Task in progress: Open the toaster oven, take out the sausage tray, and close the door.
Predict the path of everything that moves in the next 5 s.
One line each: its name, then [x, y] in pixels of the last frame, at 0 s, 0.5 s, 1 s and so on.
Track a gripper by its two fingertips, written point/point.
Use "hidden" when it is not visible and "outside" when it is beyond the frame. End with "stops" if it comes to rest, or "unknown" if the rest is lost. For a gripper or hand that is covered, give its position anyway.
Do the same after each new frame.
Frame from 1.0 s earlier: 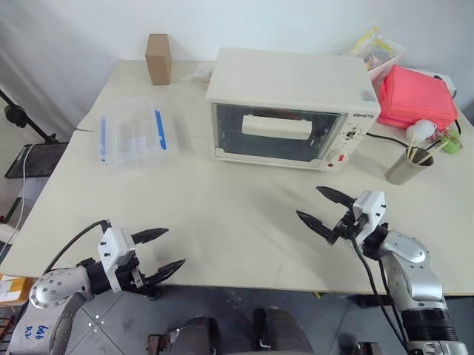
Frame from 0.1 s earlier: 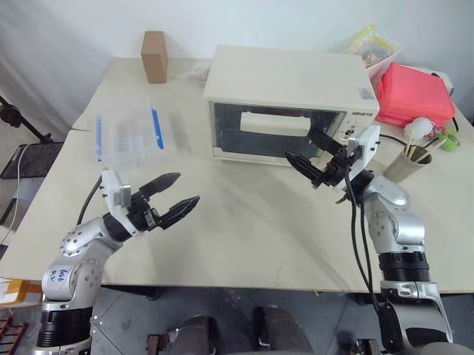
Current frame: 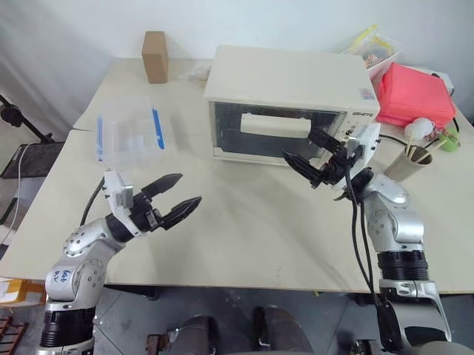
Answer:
glass toaster oven door with white handle: [274, 133] [273, 150] [273, 160] [271, 174] [265, 185] stops
metal baking tray: [270, 116] [270, 116] [272, 117] [275, 118] [273, 118] [271, 117] [270, 117] [269, 116] [268, 120] [271, 143] [269, 164]
red sausage: [284, 112] [284, 112] [285, 113] [289, 114] [288, 114] [285, 113] [284, 113] [283, 112] [282, 117] [282, 141] [274, 166]
left gripper: [183, 175]/[202, 197] [177, 166]/[196, 185] [203, 116]/[207, 118] [225, 152]/[228, 155] [225, 179]/[229, 184] [208, 175]/[222, 193] [212, 155]/[227, 174] [216, 135]/[233, 155] [220, 120]/[237, 137] [220, 121]/[236, 135] [211, 137]/[223, 145]
right gripper: [306, 129]/[282, 151] [298, 161]/[276, 192] [295, 175]/[276, 209] [314, 190]/[294, 221] [354, 189]/[325, 215] [293, 143]/[269, 174] [278, 140]/[263, 161] [263, 137]/[257, 149] [256, 140]/[256, 145] [259, 162]/[261, 167] [260, 184]/[263, 189]

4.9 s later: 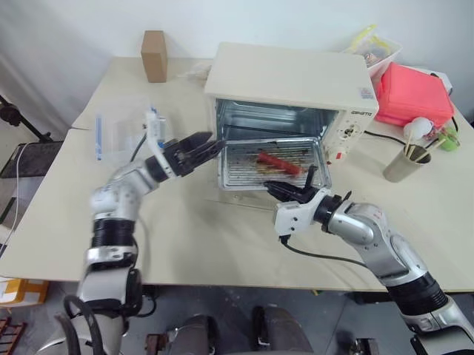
glass toaster oven door with white handle: [261, 185] [266, 185] [263, 186] [263, 186] [265, 186] [264, 186] [273, 151] [283, 135] [298, 136] [311, 138] [305, 137]
metal baking tray: [273, 163] [253, 166] [241, 176] [239, 172] [197, 189] [147, 190] [146, 188] [180, 193] [238, 207] [273, 218] [266, 220]
red sausage: [279, 163] [253, 181] [241, 187] [242, 183] [205, 200] [169, 197] [169, 190] [199, 198] [247, 219] [287, 237] [291, 238]
left gripper: [213, 133]/[227, 141] [206, 155]/[207, 158] [215, 164]/[213, 167] [215, 169]/[213, 172] [173, 189]/[172, 192] [130, 198]/[130, 202] [132, 197]/[132, 201] [163, 199]/[162, 204] [215, 205]/[213, 209] [251, 208]/[249, 211] [250, 205]/[248, 208]
right gripper: [263, 183]/[266, 188] [248, 189]/[251, 194] [238, 196]/[241, 201] [244, 191]/[243, 207] [295, 196]/[290, 209] [329, 208]/[329, 210] [334, 175]/[333, 178] [345, 184]/[338, 200] [365, 217]/[351, 248] [376, 233]/[358, 267] [373, 232]/[354, 266]

